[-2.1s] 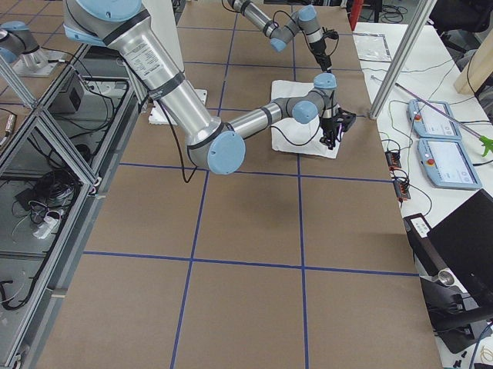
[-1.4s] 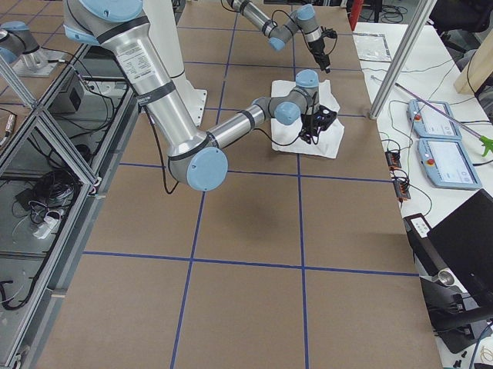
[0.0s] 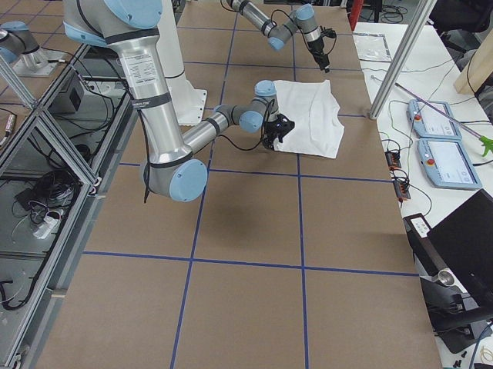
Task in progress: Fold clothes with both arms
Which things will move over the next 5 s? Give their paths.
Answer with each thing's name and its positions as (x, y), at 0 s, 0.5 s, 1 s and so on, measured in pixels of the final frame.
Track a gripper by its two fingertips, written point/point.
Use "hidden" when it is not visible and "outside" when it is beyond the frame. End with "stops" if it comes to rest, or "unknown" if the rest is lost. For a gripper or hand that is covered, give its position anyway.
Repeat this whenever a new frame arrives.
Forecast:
white cloth: (307, 118) (307, 118) (278, 127) (245, 136) (233, 140) (233, 140) (233, 140) (238, 138) (245, 135) (270, 123) (284, 117)
robot's left gripper: (323, 70)/(327, 73) (323, 70)/(327, 72) (322, 68)/(326, 70) (303, 71)/(307, 72) (267, 82)/(272, 83) (242, 94)/(248, 97) (243, 98)/(248, 101) (249, 100)/(251, 102) (272, 92)/(272, 92) (313, 88)/(313, 88) (325, 87)/(325, 88)
robot's right gripper: (280, 142)/(272, 149) (278, 144)/(277, 145) (242, 137)/(241, 138) (187, 134)/(186, 134) (194, 120)/(184, 127) (250, 110)/(234, 122) (266, 114)/(251, 128) (269, 115)/(254, 128) (271, 116)/(256, 129) (271, 112)/(257, 126) (266, 107)/(253, 121)

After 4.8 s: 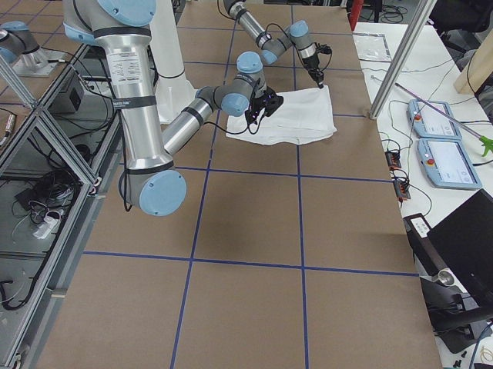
robot's left gripper: (323, 88)/(323, 89) (320, 81)/(324, 82) (316, 70)/(320, 71) (314, 68)/(318, 68) (314, 67)/(318, 68) stops
robot's right gripper: (269, 108)/(255, 122) (259, 106)/(247, 120) (249, 105)/(239, 118) (252, 103)/(245, 117) (251, 110)/(244, 123) (238, 111)/(232, 126) (228, 114)/(220, 128) (230, 112)/(221, 126) (235, 117)/(222, 128) (241, 119)/(228, 129) (244, 120)/(232, 129)

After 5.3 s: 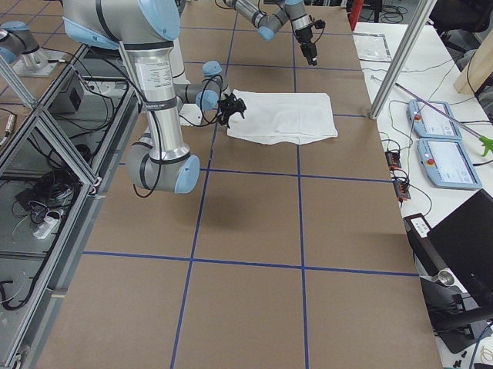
robot's left gripper: (311, 65)/(315, 66) (311, 65)/(315, 66) (311, 65)/(315, 66) (311, 65)/(315, 66) (310, 65)/(314, 66) (307, 65)/(312, 66) (273, 77)/(278, 77) (247, 89)/(251, 91) (236, 93)/(240, 95) (234, 95)/(237, 96) (235, 94)/(235, 94)
robot's right gripper: (243, 119)/(230, 128) (238, 122)/(225, 130) (238, 124)/(224, 132) (237, 127)/(229, 131) (234, 127)/(233, 128) (236, 125)/(235, 125) (236, 122)/(235, 122) stops

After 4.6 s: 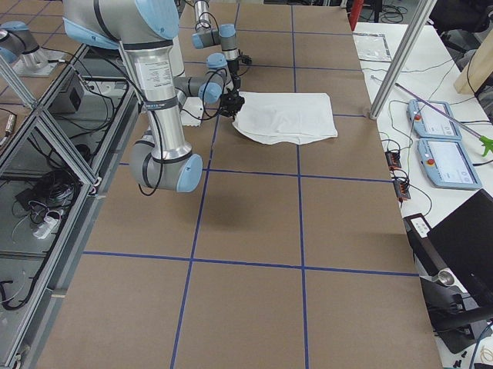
white cloth: (284, 118) (276, 117) (268, 117) (259, 116) (266, 116) (274, 117) (281, 117) (285, 119) (287, 121) (290, 123) (290, 124)
robot's left gripper: (234, 95)/(237, 96) (234, 91)/(234, 92) (230, 81)/(230, 81) (225, 77)/(225, 77) (245, 76)/(245, 76) (276, 81)/(277, 81) (298, 88)/(298, 88) (317, 85)/(322, 87) (315, 80)/(319, 83) (310, 56)/(310, 60) (308, 23)/(305, 27)
robot's right gripper: (235, 120)/(235, 120) (235, 119)/(234, 120) (223, 114)/(223, 115) (214, 105)/(214, 105) (236, 103)/(235, 103) (269, 109)/(269, 110) (295, 119)/(295, 120) (324, 131)/(320, 135) (343, 143)/(335, 157) (348, 177)/(346, 196) (337, 213)/(340, 238)

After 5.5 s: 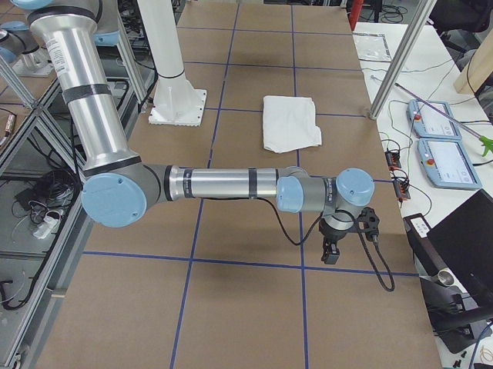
robot's left gripper: outside/(302, 1) outside outside outside outside stops
robot's right gripper: (321, 232)/(324, 259) (318, 233)/(321, 260) (309, 232)/(312, 260) (291, 219)/(294, 245) (285, 214)/(289, 238) (284, 211)/(288, 235) (287, 208)/(292, 231) (284, 214)/(287, 238) (284, 225)/(286, 250) (286, 228)/(286, 254) (285, 230)/(286, 255)

